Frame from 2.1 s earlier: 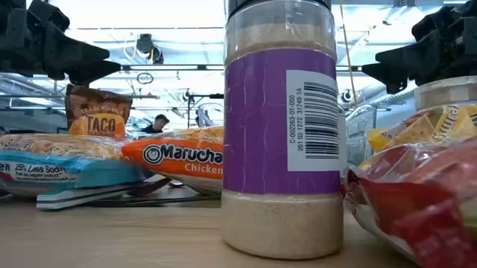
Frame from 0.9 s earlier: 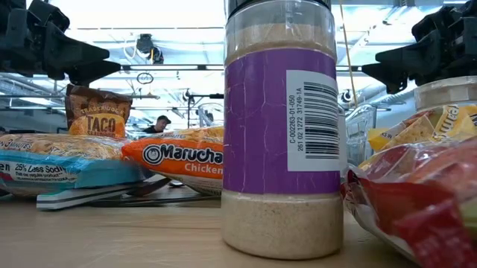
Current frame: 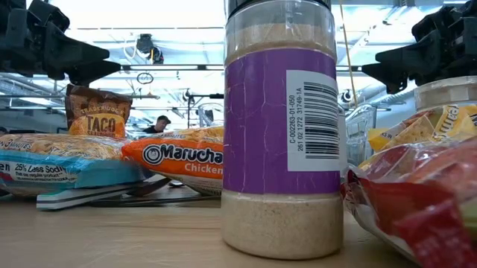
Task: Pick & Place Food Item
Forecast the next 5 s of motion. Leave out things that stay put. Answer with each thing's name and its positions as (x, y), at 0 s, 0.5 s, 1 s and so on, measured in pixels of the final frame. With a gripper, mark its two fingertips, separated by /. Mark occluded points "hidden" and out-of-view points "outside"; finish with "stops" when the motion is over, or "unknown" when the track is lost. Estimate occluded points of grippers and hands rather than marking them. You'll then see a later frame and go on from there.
robot's right gripper: (374, 71)/(362, 81) (374, 71)/(362, 81) (374, 71)/(362, 81) (374, 71)/(362, 81) (374, 71)/(362, 81) (374, 71)/(362, 81) (386, 27)/(368, 44) outside outside outside (443, 51)/(393, 75)

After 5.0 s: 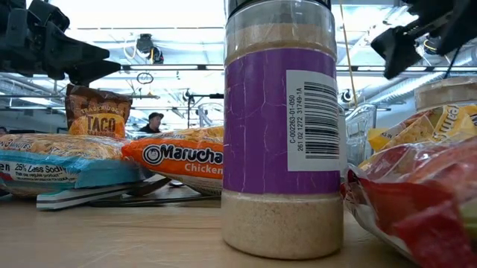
white-labelled spice jar: (447, 140) (447, 140) (447, 140) (428, 124) (382, 84) (355, 60) hidden hidden hidden hidden hidden
robot's left gripper: (122, 66)/(110, 53) (122, 66)/(111, 54) (122, 66)/(111, 54) (122, 66)/(111, 54) (122, 66)/(111, 54) (122, 66)/(111, 54) (122, 66)/(111, 54) (122, 66)/(111, 54) (122, 62)/(111, 50) (118, 28)/(108, 5) (174, 25)/(180, 7)
robot's right gripper: (443, 51)/(393, 75) (472, 78)/(413, 97) outside/(422, 109) outside/(426, 90) (391, 10)/(368, 34) (344, 35)/(332, 48) (310, 37)/(302, 50) (283, 75)/(282, 81) (327, 33)/(320, 46) (333, 37)/(323, 51) (328, 31)/(317, 46)

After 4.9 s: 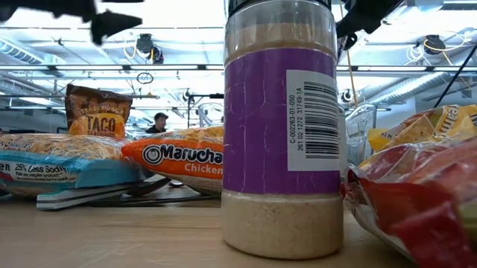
robot's left gripper: (155, 22)/(157, 2) (250, 35)/(260, 20) (287, 46)/(299, 26) (291, 45)/(305, 26) (294, 33)/(305, 16) (285, 25)/(291, 5) (285, 29)/(291, 9) (285, 30)/(292, 10) (253, 32)/(260, 10) (249, 14)/outside (272, 31)/(279, 10)
robot's right gripper: (329, 34)/(318, 49) (324, 25)/(311, 40) (318, 18)/(306, 32) outside/(299, 14) outside/(299, 9) (328, 2)/(318, 20) outside/(287, 16) (289, 6)/(283, 25) (289, 13)/(283, 30) (283, 24)/(275, 41) (282, 31)/(274, 48)

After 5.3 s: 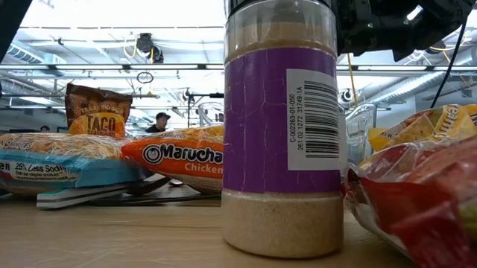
white-labelled spice jar: hidden hidden hidden (157, 122) (142, 145) (144, 151) (148, 151) (148, 149) (146, 150) stops
robot's left gripper: (272, 30)/(279, 10) (238, 9)/outside (174, 45)/(184, 40) (150, 105)/(164, 102) (137, 126)/(152, 124) (140, 134)/(155, 133) (138, 137)/(160, 135) (150, 126)/(166, 122) (138, 126)/(157, 126) (140, 121)/(157, 120) (161, 65)/(173, 54)
robot's right gripper: (282, 31)/(274, 47) (299, 5)/(285, 31) outside/(309, 12) outside/(311, 12) outside/(311, 11) outside/(311, 12) outside/(311, 13) outside/(311, 13) outside/(311, 13) outside/(311, 13) outside/(312, 23)

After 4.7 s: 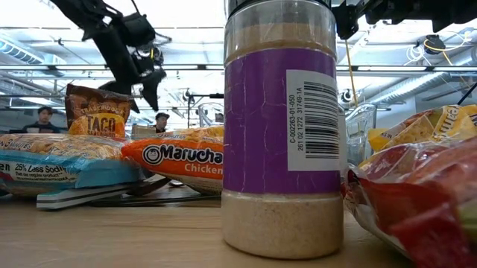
small white shaker: (331, 145) (331, 145) (331, 145) (331, 145) (330, 145) (327, 103) hidden hidden hidden hidden hidden
robot's left gripper: (143, 110)/(159, 106) (170, 35)/(178, 19) (169, 22)/(174, 1) (168, 30)/(172, 5) (175, 45)/(180, 21) (175, 46)/(181, 21) (211, 30)/(208, 1) (264, 39)/(270, 17) (267, 49)/(278, 32) (271, 39)/(279, 25) (274, 1)/outside
robot's right gripper: outside/(311, 13) (334, 8)/(315, 40) outside/(317, 37) (330, 67)/(297, 87) (321, 92)/(298, 105) (317, 56)/(301, 71) outside (296, 5)/(292, 17) outside/(290, 3) outside outside

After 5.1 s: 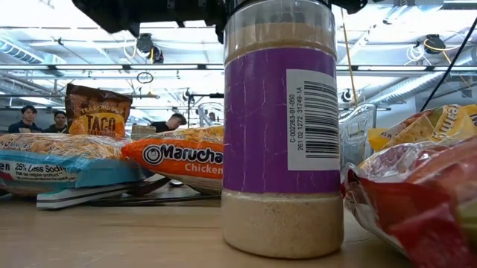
small white shaker: hidden hidden hidden hidden hidden hidden hidden hidden hidden (190, 24) (152, 60)
robot's left gripper: outside outside outside outside outside outside (255, 14)/outside (260, 17)/outside outside (183, 9)/(188, 1) (147, 70)/(155, 66)
robot's right gripper: outside outside outside outside outside/(267, 14) (261, 15)/(258, 30) (256, 21)/(254, 35) (256, 20)/(254, 34) (260, 12)/(256, 34) outside/(284, 27) outside/(292, 22)

